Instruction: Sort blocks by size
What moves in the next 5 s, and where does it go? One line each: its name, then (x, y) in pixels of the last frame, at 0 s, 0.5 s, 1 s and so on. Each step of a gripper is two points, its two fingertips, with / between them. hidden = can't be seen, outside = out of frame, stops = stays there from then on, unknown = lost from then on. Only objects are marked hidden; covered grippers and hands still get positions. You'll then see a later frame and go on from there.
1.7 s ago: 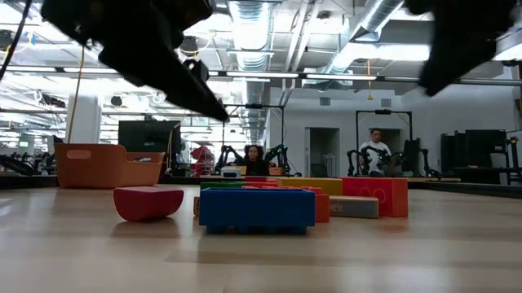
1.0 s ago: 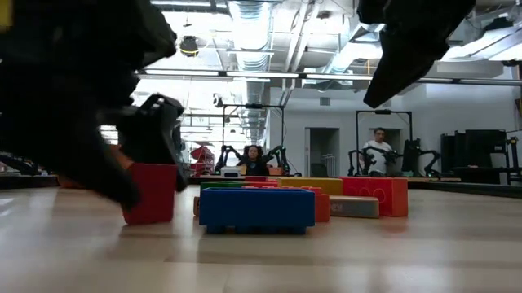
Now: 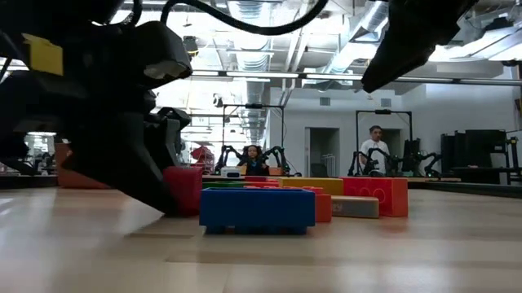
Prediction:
red half-round block: (181, 191) (228, 139) (271, 100) (285, 82) (285, 68) (290, 37) (290, 34) (300, 38) hidden hidden hidden
robot's left gripper: (187, 204)/(178, 209) (231, 161)/(227, 163) (277, 110)/(276, 108) (289, 91)/(287, 82) (291, 77)/(288, 67) (296, 52)/(292, 41) (296, 49)/(292, 37) (282, 77)/(271, 46) (252, 80)/(246, 63) (253, 105)/(249, 93) (244, 111)/(238, 102)
robot's right gripper: (361, 83)/(363, 90) (339, 92)/(339, 96) (300, 74)/(292, 63) (304, 86)/(289, 59) (288, 76)/(275, 48) (276, 64)/(266, 36) (275, 61)/(267, 41) (291, 65)/(284, 45) (491, 53)/(456, 80) outside outside

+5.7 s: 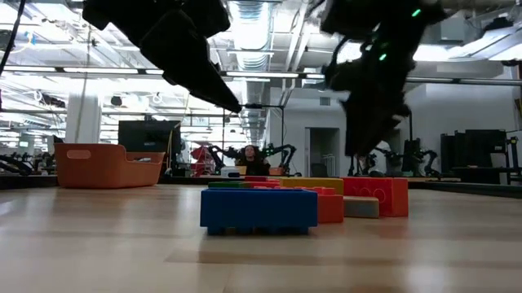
dark blue block: hidden hidden hidden hidden (259, 78) (245, 47) (235, 50) (222, 66) hidden hidden hidden
robot's left gripper: (239, 110)/(236, 106) (231, 117)/(227, 113) (228, 120)/(224, 116) (237, 114)/(232, 107) (245, 102)/(243, 91) (259, 67)/(258, 52) (262, 55)/(262, 50) (193, 100)/(195, 102) (113, 136)/(117, 140) (124, 138)/(130, 146) (191, 136)/(186, 134)
robot's right gripper: (349, 158)/(362, 157) (334, 167)/(347, 167) (340, 196)/(350, 193) (305, 134)/(309, 135) (247, 70)/(252, 77) (233, 34)/(236, 44) (236, 30)/(241, 44) (310, 77)/(315, 83) (301, 97)/(307, 100) (302, 98)/(307, 101) (302, 108)/(307, 108)

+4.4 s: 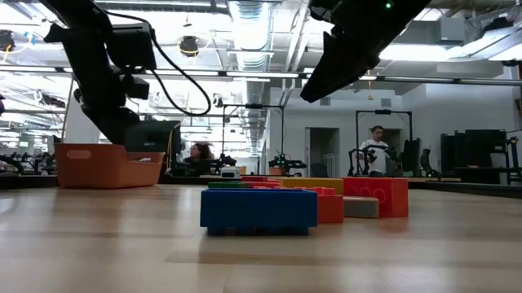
small yellow block: hidden hidden hidden hidden hidden (237, 186) (254, 116) (252, 102) (255, 86) (338, 75) (440, 66)
robot's left gripper: (115, 137)/(122, 145) (192, 124)/(189, 122) (212, 175)/(211, 180) (223, 183)/(225, 185) (230, 188)/(231, 193) (231, 187)/(231, 189) (252, 125)/(251, 120) (253, 111)/(249, 101) (256, 98)/(252, 86) (263, 102)/(260, 89) (245, 134)/(243, 126)
robot's right gripper: (302, 98)/(308, 101) (301, 108)/(306, 108) (302, 105)/(307, 106) (302, 101)/(307, 103) (301, 99)/(306, 102) (301, 95)/(304, 98) (296, 115)/(284, 99) (275, 104)/(260, 80) (257, 98)/(246, 72) (260, 102)/(254, 91) (442, 67)/(425, 82)

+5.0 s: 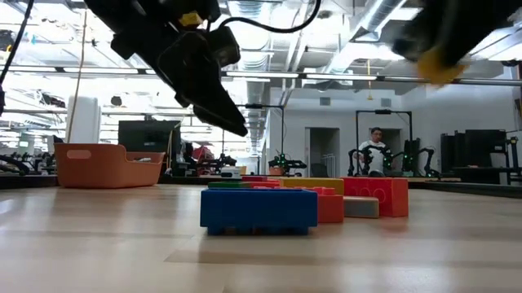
large red brick: (374, 196) (374, 196) (374, 196) (374, 196) (371, 196) (367, 195) (363, 195) (363, 195) (367, 195) (398, 118) (403, 46)
large blue brick: hidden hidden hidden hidden hidden hidden (388, 195) (390, 190) (409, 193) stops
robot's left gripper: (245, 134)/(243, 126) (245, 133)/(242, 125) (244, 130)/(236, 122) (242, 130)/(235, 121) (226, 145)/(217, 137) (218, 151)/(209, 145) (216, 153)/(206, 147) (217, 152)/(208, 147) (217, 153)/(208, 148) (215, 154)/(206, 149) (247, 125)/(239, 118)
robot's right gripper: (442, 67)/(425, 82) outside outside (417, 123)/(425, 144) (359, 161)/(376, 169) (356, 178)/(370, 176) (350, 159)/(364, 157) (354, 189)/(368, 184) (356, 200)/(363, 196) (390, 122)/(391, 125) (402, 59)/(401, 67)

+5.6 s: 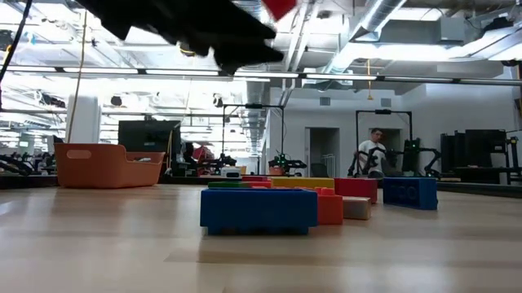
large red brick: (277, 0) (263, 1) (254, 6) hidden hidden hidden hidden hidden hidden hidden hidden
green brick: (229, 194) (229, 194) (229, 194) (229, 194) (229, 194) (229, 194) (229, 194) (229, 194) (229, 194) (217, 190) (216, 193)
robot's left gripper: (283, 57)/(276, 39) outside (282, 16)/(281, 10) (157, 89)/(159, 91) (110, 129)/(113, 135) (144, 130)/(146, 135) (214, 147)/(211, 149) (223, 167)/(217, 173) (235, 168)/(231, 172) (202, 154)/(196, 162) (226, 144)/(214, 142)
robot's right gripper: outside outside outside/(269, 3) (308, 42)/(314, 47) (291, 88)/(297, 91) (304, 90)/(305, 93) (323, 109)/(318, 114) (326, 109)/(321, 114) (325, 108)/(321, 114) (322, 109)/(319, 114) (317, 104)/(315, 111)

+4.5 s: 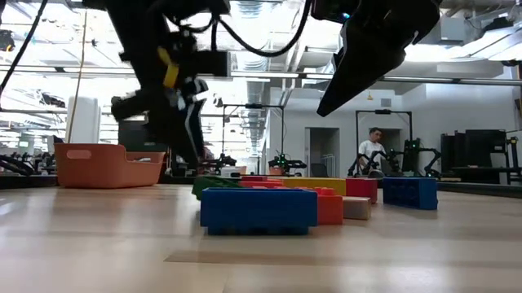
green brick: (217, 190) (216, 193) (217, 194) (223, 194) (242, 152) (261, 110) (278, 78) (295, 53) (305, 37) hidden hidden
robot's left gripper: (202, 154)/(196, 162) (226, 144)/(214, 142) (220, 183)/(210, 192) (220, 193)/(213, 200) (226, 194)/(220, 198) (242, 154)/(237, 150) (282, 79)/(274, 64) (302, 47)/(294, 30) (279, 78)/(270, 49) (249, 117)/(242, 107) (244, 120)/(235, 110)
robot's right gripper: (322, 109)/(319, 114) (317, 104)/(315, 111) (319, 105)/(316, 112) (346, 121)/(341, 124) (354, 99)/(338, 99) (343, 72)/(321, 61) (308, 54)/(292, 35) (293, 43)/(284, 30) (345, 56)/(335, 54) outside outside

